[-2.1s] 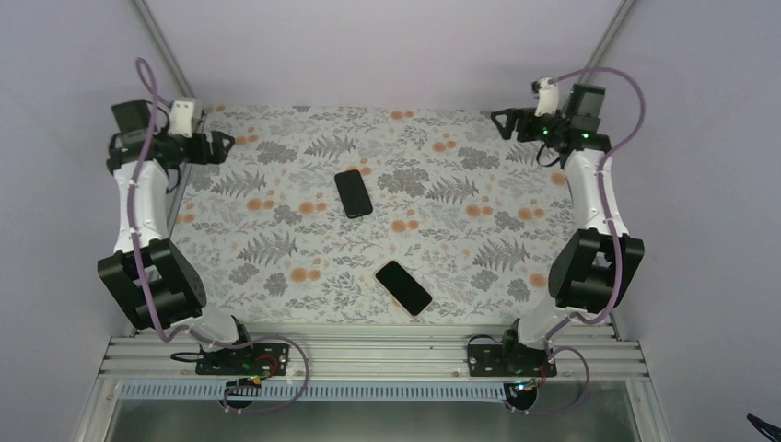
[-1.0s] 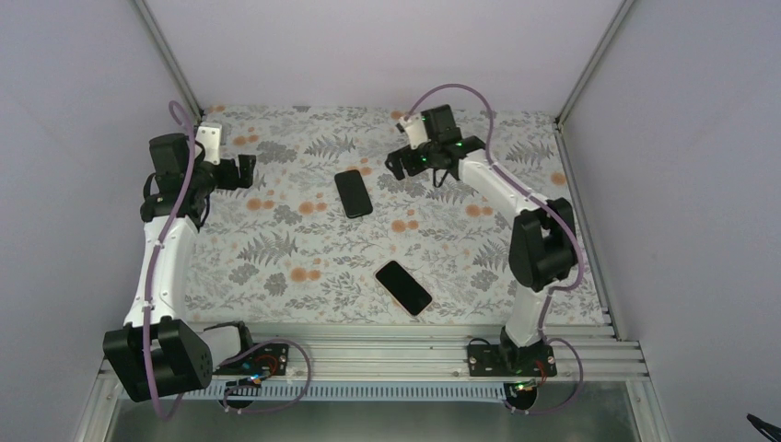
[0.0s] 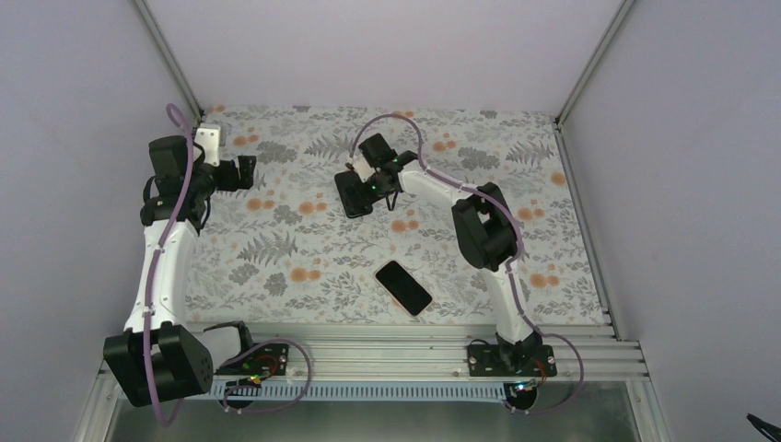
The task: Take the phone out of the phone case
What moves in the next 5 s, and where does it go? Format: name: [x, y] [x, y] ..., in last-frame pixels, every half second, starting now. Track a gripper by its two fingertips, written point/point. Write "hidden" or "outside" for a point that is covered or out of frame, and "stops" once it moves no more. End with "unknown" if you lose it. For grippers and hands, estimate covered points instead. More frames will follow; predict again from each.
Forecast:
dark smartphone with blue edge: [353, 193] [352, 193] [351, 194] [350, 194] [352, 199] [357, 203] [360, 205] [361, 199] [358, 177] [351, 168] [340, 162]
black phone case: [353, 193] [352, 193] [351, 194] [350, 194] [352, 199] [357, 203] [360, 205] [361, 199] [358, 177] [351, 168] [340, 162]
robot's left gripper: [214, 155]/[255, 159] [216, 155]/[256, 158] [216, 155]/[257, 158] [216, 155]/[257, 158] [216, 155]/[257, 158] [217, 155]/[257, 158] [215, 143]/[255, 148] [230, 145]/[266, 150] [251, 144]/[279, 146] [281, 163]/[295, 157] [298, 164]/[307, 157]
robot's right gripper: [347, 205]/[373, 190] [342, 206]/[369, 191] [340, 209]/[366, 193] [343, 207]/[365, 193] [345, 209]/[366, 196] [356, 221]/[379, 201] [356, 217]/[375, 201] [360, 212]/[379, 195] [356, 189]/[376, 171] [348, 181]/[368, 163] [336, 174]/[356, 154]

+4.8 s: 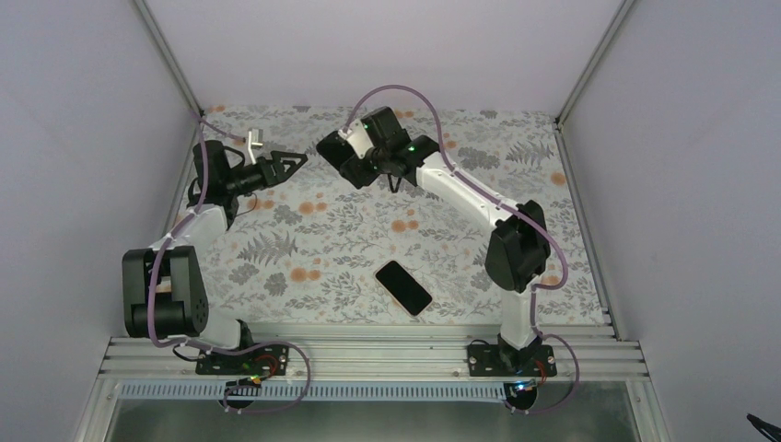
dark smartphone with blue edge: [347, 159] [326, 168] [326, 170] [325, 175] [352, 197] [374, 223] [367, 201] [363, 179] [351, 175] stops
black phone case: [347, 159] [326, 168] [326, 170] [325, 175] [352, 197] [374, 223] [367, 201] [363, 179] [351, 175] stops
robot's left gripper: [295, 163]/[306, 157] [304, 166]/[309, 161] [308, 162]/[308, 161] [306, 165]/[307, 165] [334, 176]/[334, 178] [365, 207]/[364, 210] [369, 206]/[368, 209] [347, 169]/[347, 172] [336, 161]/[336, 163] [324, 160]/[324, 161] [328, 163]/[328, 165]
robot's right gripper: [342, 173]/[362, 155] [324, 183]/[343, 161] [323, 187]/[341, 164] [327, 184]/[348, 152] [374, 191]/[388, 164] [386, 226]/[400, 199] [384, 238]/[395, 212] [387, 199]/[394, 182] [385, 193]/[385, 179] [377, 199]/[376, 186] [378, 201]/[376, 189]

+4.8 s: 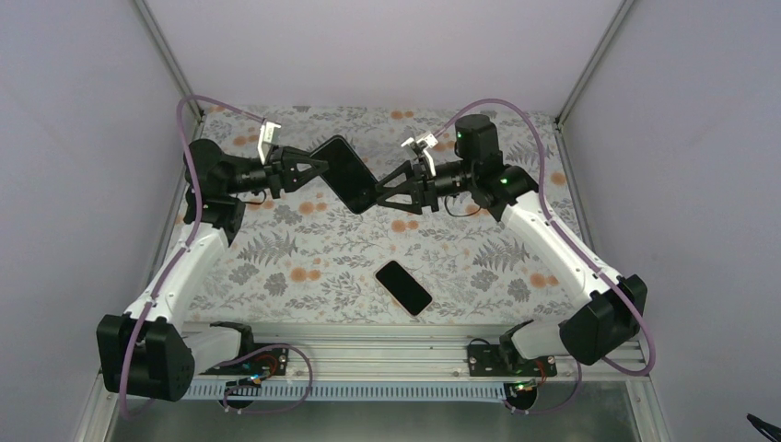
dark smartphone with blue edge: [345, 175] [346, 175] [343, 167] [341, 165] [345, 180] [359, 208] [372, 225] [377, 228] [378, 229] [375, 196] [371, 149]
black phone case: [345, 175] [346, 175] [343, 167] [341, 165] [345, 180] [359, 208] [372, 225] [377, 228] [378, 229] [375, 196] [371, 149]
robot's left gripper: [328, 162]/[328, 164] [328, 162]/[328, 164] [320, 153]/[320, 154] [319, 152]/[319, 153] [321, 142]/[321, 156] [321, 141]/[325, 181] [348, 190]/[345, 219] [353, 206]/[350, 229] [358, 221]/[357, 225] [349, 199]/[349, 204] [344, 154]/[345, 157]
robot's right gripper: [378, 201]/[376, 189] [380, 200]/[380, 187] [385, 191]/[388, 179] [368, 196]/[368, 191] [370, 198]/[370, 196] [390, 224]/[391, 222] [400, 235]/[401, 232] [404, 232]/[404, 230] [406, 234]/[407, 231] [404, 218]/[415, 179] [407, 164]/[420, 132]

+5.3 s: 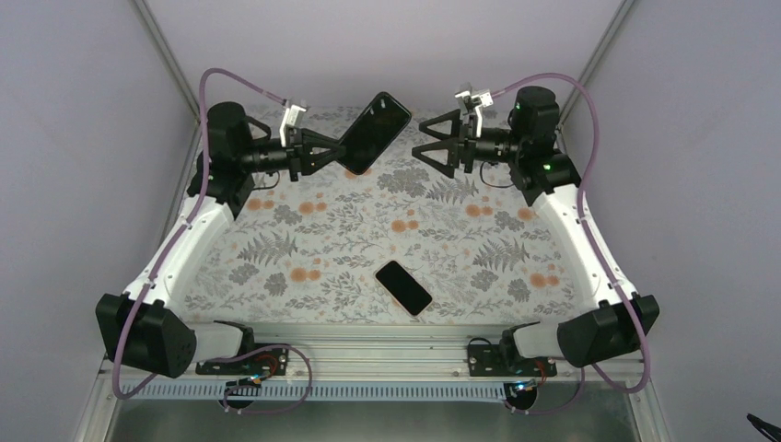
dark smartphone with blue edge: [372, 132] [366, 120] [362, 118] [363, 120] [367, 125] [389, 139] [394, 160] stops
black phone case: [372, 132] [366, 120] [362, 118] [363, 120] [367, 125] [389, 139] [394, 160] stops
robot's left gripper: [343, 146]/[344, 149] [339, 136]/[340, 138] [338, 139]/[338, 140] [338, 141]/[338, 142] [338, 145]/[340, 153] [341, 156]/[342, 172] [358, 174]/[357, 188] [367, 186]/[366, 197] [368, 188]/[368, 194] [369, 187]/[369, 191] [368, 183]/[368, 187]
robot's right gripper: [413, 152]/[419, 128] [404, 134]/[408, 122] [371, 117]/[373, 115] [368, 110]/[369, 110] [373, 114]/[374, 114] [397, 128]/[397, 128] [402, 148]/[401, 148] stops

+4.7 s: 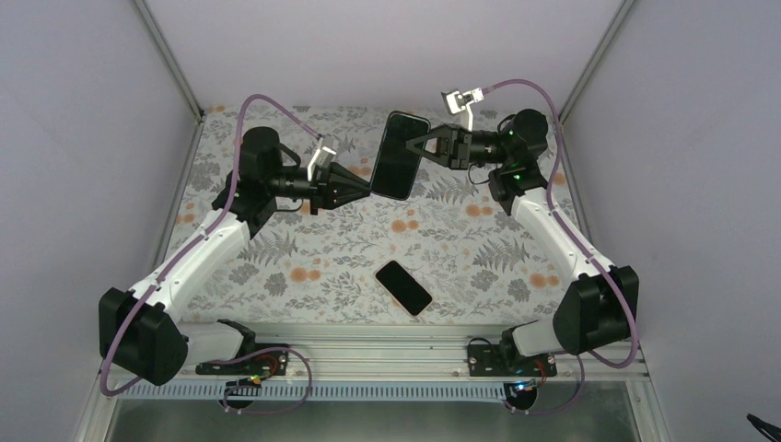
dark smartphone with blue edge: [400, 155] [394, 159] [387, 164] [382, 170] [376, 176] [371, 178] [364, 169] [355, 152] [340, 145] stops
black phone case: [400, 155] [394, 159] [387, 164] [382, 170] [376, 176] [371, 178] [364, 169] [355, 152] [340, 145] stops
robot's left gripper: [369, 186]/[369, 190] [368, 183]/[368, 186] [365, 184]/[365, 187] [365, 185]/[365, 190] [365, 185]/[364, 191] [364, 187]/[362, 192] [359, 179]/[359, 180] [349, 165]/[349, 166] [336, 155]/[337, 154] stops
robot's right gripper: [405, 145]/[405, 145] [406, 145]/[406, 144] [398, 149]/[398, 148] [386, 162]/[386, 161] [381, 170]/[381, 168] [376, 173]/[375, 172] [373, 172]/[372, 172] [385, 161]/[384, 163] [377, 145]/[391, 131] [354, 172]/[371, 148] [340, 179]/[354, 155]

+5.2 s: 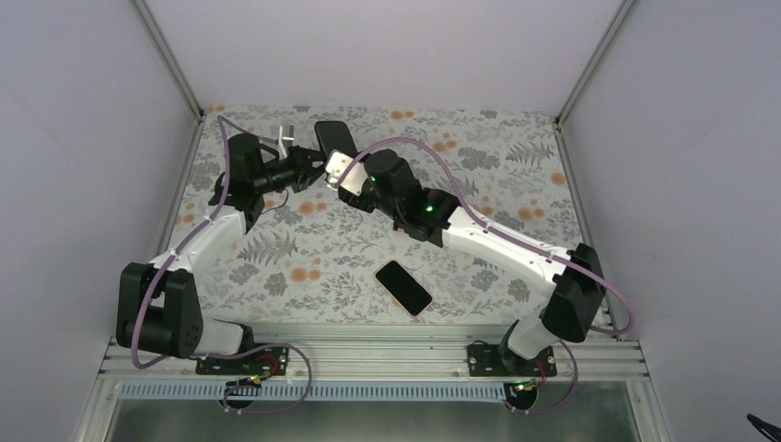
dark smartphone with blue edge: [338, 150] [337, 151] [337, 151] [339, 153] [342, 146] [350, 138] [380, 126] [386, 127] stops
black phone case: [338, 151] [337, 152] [337, 153] [337, 155] [335, 156] [334, 159] [344, 163] [353, 172] [350, 179] stops
robot's left gripper: [334, 159]/[335, 157] [333, 159]/[334, 156] [333, 160]/[334, 158] [333, 161]/[334, 159] [330, 166]/[331, 164] [329, 170]/[330, 168] [340, 171]/[342, 170] [348, 178]/[350, 177] [345, 187]/[348, 186] [335, 185]/[352, 180] [317, 151]/[341, 147]
robot's right gripper: [339, 180]/[352, 156] [341, 169]/[351, 149] [340, 164]/[346, 149] [342, 158]/[342, 156] [344, 144]/[345, 143] [359, 135]/[360, 134] [385, 130]/[386, 128] [392, 129]/[393, 128] stops

